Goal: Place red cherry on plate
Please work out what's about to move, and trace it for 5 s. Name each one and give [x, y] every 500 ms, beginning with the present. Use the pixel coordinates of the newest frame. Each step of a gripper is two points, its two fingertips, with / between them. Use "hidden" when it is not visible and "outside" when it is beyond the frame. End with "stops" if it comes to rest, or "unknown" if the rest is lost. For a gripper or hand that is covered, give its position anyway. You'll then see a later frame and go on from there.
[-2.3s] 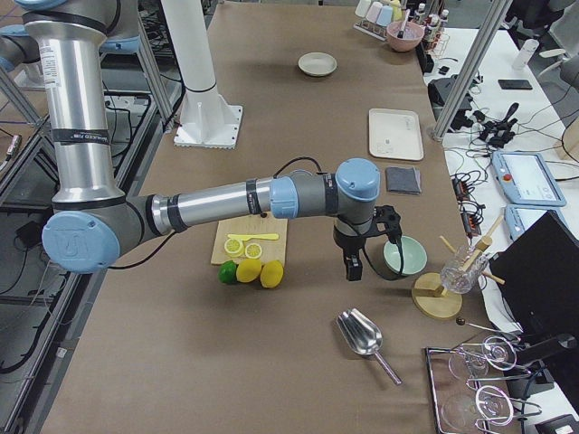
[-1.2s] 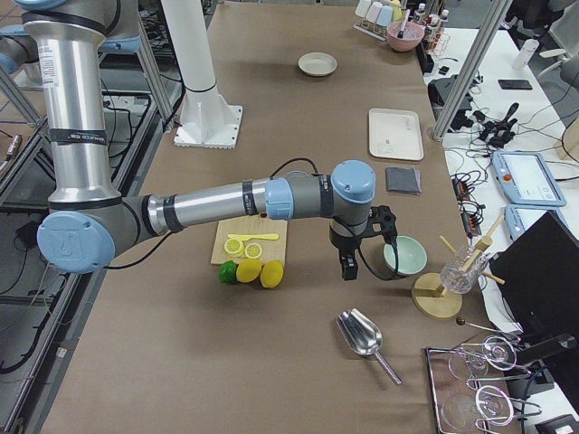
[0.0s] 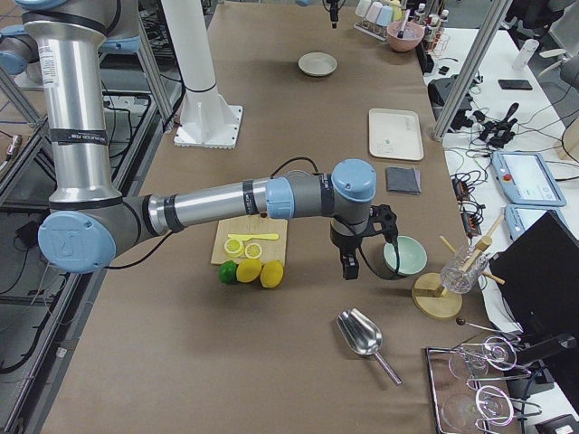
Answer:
cream round plate: [318, 64] [318, 64] [318, 64] [318, 64] [318, 64] [318, 64] [317, 64] [316, 64] [315, 63] [322, 52] [321, 64]
robot's left gripper: [334, 23]/[332, 30] [332, 37]/[331, 43] [330, 42]/[329, 47] [327, 46]/[327, 52] [325, 48]/[324, 53] [323, 53]/[322, 58] [321, 56]/[320, 60] [319, 58]/[319, 58] [317, 57]/[317, 57] [322, 45]/[322, 45] [336, 41]/[336, 41]

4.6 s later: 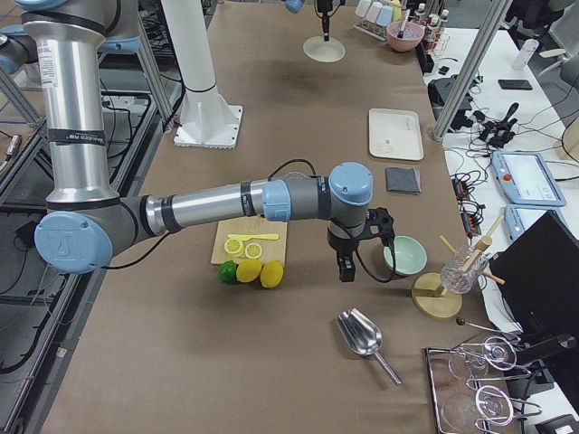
cream round plate: [324, 49] [320, 69] [316, 89] [311, 108] [305, 118] [299, 128] stops
robot's left gripper: [325, 43]/[325, 43] [338, 45]/[338, 45] [328, 73]/[328, 74] [309, 96]/[309, 96] [300, 106]/[300, 107] [300, 116]/[300, 116] [303, 117]/[303, 119] [316, 96]/[315, 103] [337, 49]/[334, 55] [336, 4]/[333, 10] outside/[319, 0]
robot's right gripper: [338, 248]/[344, 279] [339, 246]/[345, 276] [339, 245]/[345, 275] [335, 245]/[341, 275] [331, 242]/[336, 273] [325, 245]/[329, 276] [323, 249]/[326, 281] [324, 250]/[326, 283] [335, 244]/[339, 276] [337, 218]/[346, 247] [344, 202]/[354, 227]

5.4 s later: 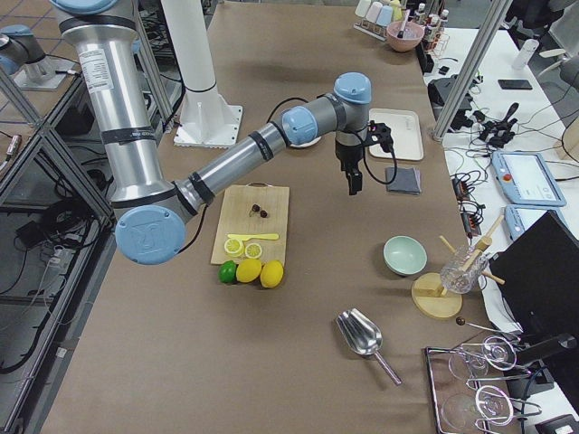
pair of dark red cherries: [260, 211] [260, 211] [260, 211] [260, 211] [260, 211] [260, 211] [260, 211] [261, 211] [261, 211] [263, 203] [272, 179]
robot's right gripper: [345, 174]/[353, 196] [320, 140]/[322, 160] [294, 152]/[293, 172] [281, 181]/[278, 202] [276, 185]/[270, 203] [270, 190]/[264, 208] [267, 196]/[261, 214] [266, 200]/[260, 217] [264, 206]/[262, 214] [264, 203]/[263, 206] [270, 188]/[269, 190]

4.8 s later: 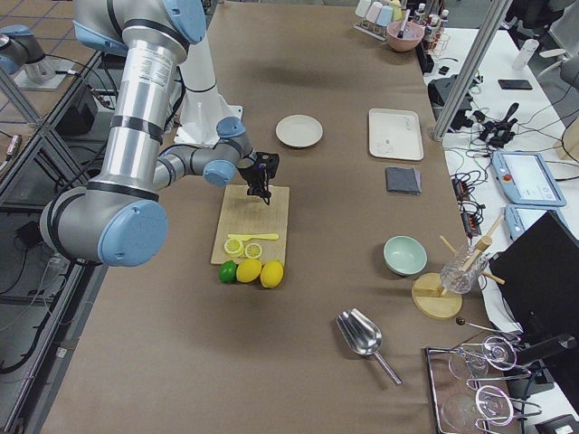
pair of dark red cherries: [263, 198] [282, 156] [297, 125] [303, 124] [308, 123] [306, 129] [303, 135] stops
robot's right gripper: [265, 195]/[264, 198] [281, 167]/[280, 169] [300, 121]/[300, 123] [307, 116]/[307, 117] [308, 127]/[308, 128] [305, 131]/[305, 133] [304, 133]/[303, 137] [303, 117]/[301, 128] [311, 117]/[310, 130] [325, 156]/[329, 172] [323, 213]/[330, 236]

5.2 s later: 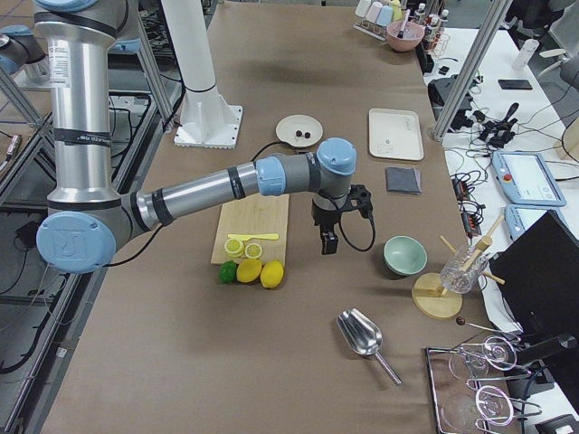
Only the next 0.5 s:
robot's right gripper: [318, 226]/[326, 252] [310, 239]/[317, 268]

